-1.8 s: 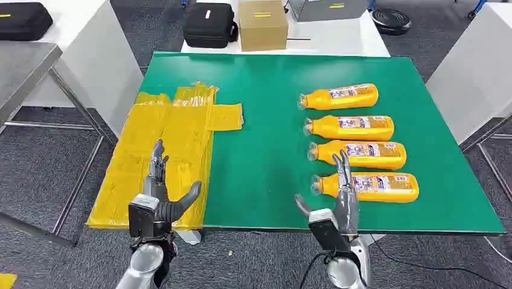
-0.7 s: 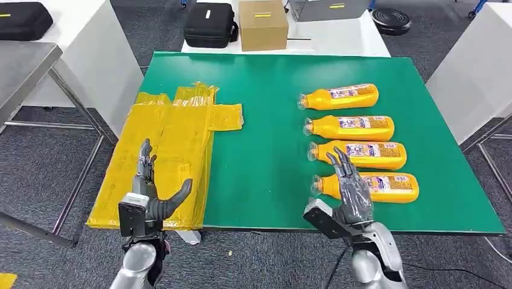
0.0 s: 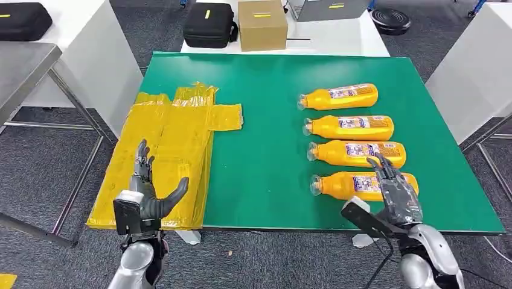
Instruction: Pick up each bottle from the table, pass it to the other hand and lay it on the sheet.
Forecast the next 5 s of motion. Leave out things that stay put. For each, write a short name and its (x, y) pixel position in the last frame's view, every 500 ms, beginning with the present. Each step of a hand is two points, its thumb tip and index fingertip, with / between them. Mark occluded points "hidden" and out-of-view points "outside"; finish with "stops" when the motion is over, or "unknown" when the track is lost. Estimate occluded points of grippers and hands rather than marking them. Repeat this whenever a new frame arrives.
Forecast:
orange detergent bottle: (365, 187) (365, 187) (365, 187) (365, 187) (365, 187) (366, 184) (366, 186) (367, 191) (366, 191) (327, 175) (288, 159)
left robot hand: (186, 179)/(144, 141) (187, 176)/(146, 138) (187, 174)/(147, 137) (185, 174)/(145, 138) (184, 174)/(143, 139) (183, 175)/(143, 141) (184, 175)/(144, 141) (184, 176)/(145, 143) (182, 175)/(144, 143) (189, 175)/(159, 142) (196, 175)/(173, 141)
right robot hand: (349, 206)/(369, 159) (351, 199)/(369, 158) (354, 192)/(371, 155) (355, 196)/(373, 162) (357, 199)/(374, 167) (359, 194)/(377, 159) (362, 198)/(379, 163) (366, 205)/(382, 173) (366, 206)/(380, 181) (331, 194)/(343, 166) (296, 182)/(306, 150)

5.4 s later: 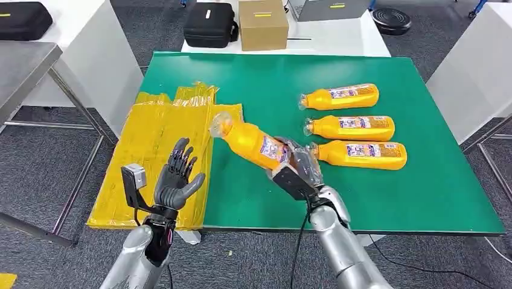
orange detergent bottle: (256, 146) (238, 160) (225, 164) (218, 168) (220, 170) (210, 171) (207, 172) (206, 171) (202, 171) (192, 167) (179, 161)
left robot hand: (202, 176)/(185, 140) (205, 172)/(188, 137) (209, 172)/(192, 138) (211, 172)/(197, 138) (210, 174)/(196, 141) (210, 166)/(196, 134) (209, 164)/(194, 133) (204, 161)/(199, 140) (197, 159)/(194, 146) (187, 152)/(181, 141) (176, 144)/(168, 134)
right robot hand: (269, 172)/(277, 138) (252, 187)/(258, 152) (241, 191)/(245, 155) (235, 194)/(239, 159) (235, 196)/(239, 161) (222, 197)/(228, 161) (218, 198)/(225, 162) (216, 198)/(223, 161) (216, 197)/(221, 156) (233, 185)/(235, 143) (255, 170)/(253, 129)
human hand on the left: outside outside outside outside outside outside (125, 2)/(121, 2) (119, 8)/(116, 14) (112, 10)/(110, 17) (130, 13)/(128, 21) (153, 16)/(153, 25)

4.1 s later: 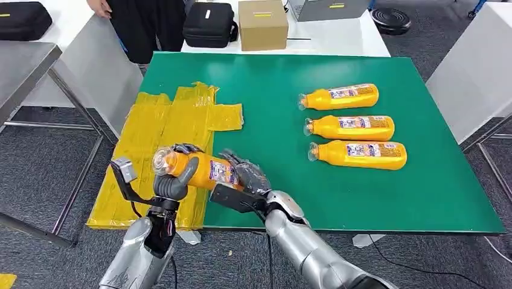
orange detergent bottle: (202, 171) (189, 166) (177, 160) (164, 155) (164, 154) (161, 156) (154, 163) (142, 174) (146, 186) (149, 191) (153, 161)
orange detergent bottle: (358, 154) (358, 154) (358, 154) (358, 154) (358, 154) (365, 174) (370, 196) (362, 192) stops
left robot hand: (195, 159)/(192, 147) (185, 151)/(179, 140) (174, 142)/(165, 133) (163, 134)/(152, 126) (184, 141)/(173, 128) (189, 158)/(185, 135) (184, 180)/(189, 146) (184, 188)/(187, 160) (187, 201)/(190, 172) (190, 208)/(192, 181) (194, 209)/(195, 176)
right robot hand: (216, 197)/(221, 154) (238, 182)/(239, 140) (259, 167)/(257, 126) (281, 152)/(275, 113) (304, 150)/(306, 107) (318, 154)/(324, 107) (325, 160)/(330, 110) (329, 158)/(331, 115) (328, 157)/(327, 116) (325, 157)/(323, 117) (321, 156)/(318, 116)
human hand on the left: (111, 10)/(109, 18) (134, 14)/(133, 22) (158, 17)/(158, 26) (181, 20)/(182, 30) (280, 101)/(278, 114) (322, 158)/(320, 172) (326, 187)/(325, 202) (288, 117)/(288, 128) (164, 47)/(166, 57) (124, 113)/(114, 134) (127, 122)/(118, 143)
human hand on the right: outside outside outside outside outside outside (214, 59)/(237, 63) (210, 60)/(237, 64) (208, 51)/(228, 59) (182, 30)/(192, 37) (168, 21)/(175, 27)

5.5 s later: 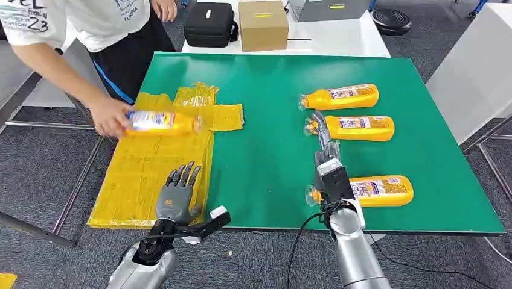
orange detergent bottle: (158, 123) (165, 106) (170, 92) stops
left robot hand: (198, 208)/(198, 167) (197, 191)/(178, 151) (196, 176)/(162, 138) (194, 168)/(161, 133) (197, 164)/(164, 129) (201, 162)/(167, 125) (203, 163)/(169, 126) (205, 165)/(171, 128) (205, 166)/(173, 130) stops
right robot hand: (317, 155)/(312, 115) (312, 157)/(314, 116) (310, 161)/(319, 119) (324, 176)/(337, 132) (359, 198)/(362, 152) (386, 217)/(381, 168) (381, 217)/(377, 170) (377, 215)/(372, 169) (379, 211)/(374, 167) (380, 209)/(374, 167) (377, 207)/(371, 170)
human hand on the left: (134, 109)/(130, 126) (149, 72)/(143, 84) (160, 42)/(154, 51) outside outside outside outside outside outside outside outside

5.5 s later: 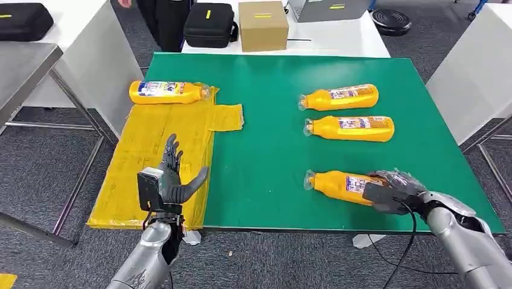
orange detergent bottle: (357, 188) (317, 172) (290, 155) (254, 144) (239, 156) (225, 167) (219, 174) stops
orange detergent bottle: (350, 128) (350, 128) (350, 128) (351, 129) (359, 171) (365, 205) stops
left robot hand: (206, 168)/(174, 135) (206, 170)/(174, 137) (207, 169)/(178, 137) (221, 175)/(214, 140) (219, 174)/(212, 139) (218, 173)/(209, 139) (216, 170)/(206, 137) (213, 167)/(205, 137) (211, 164)/(205, 140) (209, 161)/(206, 152) (209, 159)/(206, 150)
right robot hand: (374, 206)/(369, 173) (333, 194)/(334, 160) (307, 183)/(312, 147) (274, 173)/(278, 135) (262, 183)/(262, 146) (250, 191)/(248, 155) (243, 198)/(241, 160) (243, 202)/(240, 164) (242, 205)/(239, 167) (242, 205)/(239, 165) (241, 201)/(242, 153)
human hand on the left: (130, 3)/(127, 7) (106, 30)/(102, 35) (241, 76)/(238, 85) (319, 117)/(318, 133) (318, 157)/(314, 173) (312, 175)/(309, 191) (277, 109)/(282, 123) (195, 71)/(198, 81) (129, 39)/(129, 46) (122, 35)/(123, 42) (114, 28)/(114, 35)
human hand on the right: outside (157, 4)/(161, 6) (144, 19)/(147, 24) outside outside outside outside outside (169, 23)/(175, 28) (168, 31)/(179, 37) (166, 30)/(176, 38)

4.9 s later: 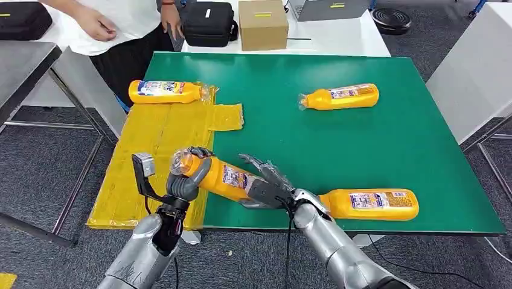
orange detergent bottle: (220, 177) (221, 177) (171, 152) (139, 137) (138, 157) (145, 177) (151, 186) (149, 188) (147, 183) (156, 166) (162, 156)
left robot hand: (209, 160)/(206, 150) (209, 156)/(206, 147) (181, 134)/(171, 126) (167, 139)/(158, 118) (175, 175)/(174, 144) (182, 194)/(187, 166) (188, 204)/(192, 178) (188, 206)/(191, 179) (187, 204)/(188, 174) (193, 204)/(191, 166) (196, 204)/(192, 160)
right robot hand: (242, 204)/(240, 156) (242, 183)/(251, 143) (261, 170)/(259, 140) (279, 162)/(271, 139) (298, 156)/(290, 132) (309, 152)/(302, 125) (311, 152)/(304, 124) (310, 151)/(302, 123) (309, 150)/(301, 122) (310, 154)/(302, 126) (311, 156)/(303, 129)
human hand on the left: (114, 29)/(114, 36) (118, 27)/(119, 34) (120, 24)/(122, 31) (119, 22)/(122, 30) (118, 22)/(121, 29) (130, 17)/(131, 24) (137, 21)/(139, 27) (129, 77)/(123, 92) (121, 144)/(106, 170) (135, 132)/(122, 159) (144, 125)/(132, 153)
human hand on the right: (165, 31)/(175, 39) (163, 19)/(174, 30) outside outside outside outside outside outside outside outside (161, 6)/(166, 8)

